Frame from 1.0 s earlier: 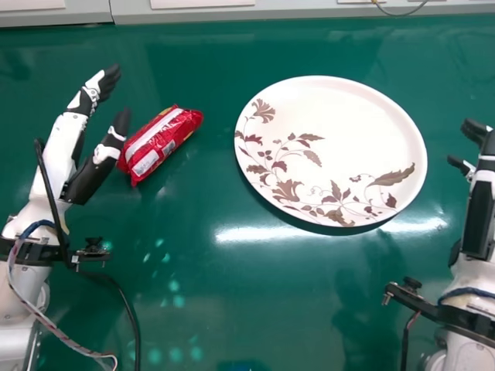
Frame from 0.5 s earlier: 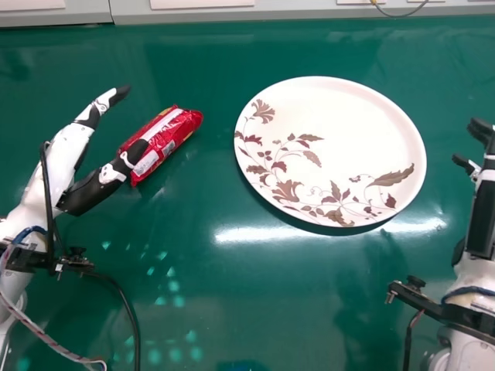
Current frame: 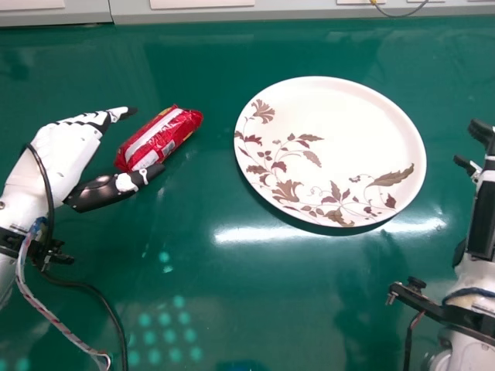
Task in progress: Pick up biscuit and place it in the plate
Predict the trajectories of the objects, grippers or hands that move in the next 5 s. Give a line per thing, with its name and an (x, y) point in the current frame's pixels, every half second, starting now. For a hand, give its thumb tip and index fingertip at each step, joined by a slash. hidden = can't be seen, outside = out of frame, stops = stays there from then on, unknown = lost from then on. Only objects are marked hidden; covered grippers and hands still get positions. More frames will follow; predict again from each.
red biscuit packet: (159, 144) (159, 144) (159, 144) (159, 144) (159, 144) (159, 144) (162, 136) (155, 131) (159, 128) (169, 126) (212, 120)
left robot hand: (162, 167)/(135, 110) (168, 155)/(140, 107) (176, 160)/(149, 115) (176, 158)/(151, 117) (172, 157)/(147, 117) (171, 158)/(142, 120) (175, 156)/(149, 117) (174, 136)/(151, 108) (178, 129)/(155, 104) (188, 128)/(164, 101) (231, 123)/(207, 92)
right robot hand: (493, 135)/(473, 123) (493, 145)/(476, 133) (493, 147)/(475, 134) (493, 148)/(474, 138) (493, 149)/(474, 138) (493, 148)/(474, 136) (493, 147)/(473, 135) (493, 145)/(472, 132) (493, 146)/(475, 134) (493, 145)/(482, 132) (493, 143)/(488, 128)

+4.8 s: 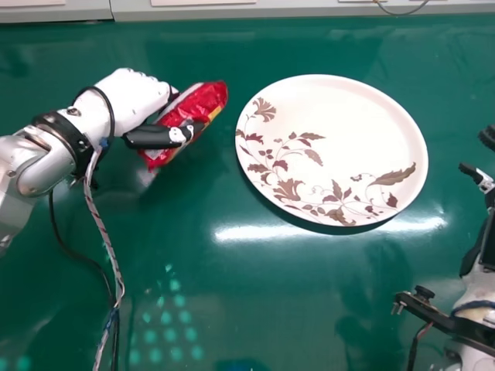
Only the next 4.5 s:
red biscuit packet: (184, 124) (255, 114) (326, 105) (358, 103) (350, 105) (341, 106) (338, 107) (364, 130) (365, 134) (365, 134)
left robot hand: (203, 126)/(178, 97) (274, 119)/(251, 85) (345, 112)/(324, 73) (377, 110)/(357, 74) (368, 111)/(351, 80) (358, 114)/(343, 82) (353, 116)/(342, 83) (361, 130)/(365, 72) (367, 107)/(373, 44) (321, 44)/(308, 8)

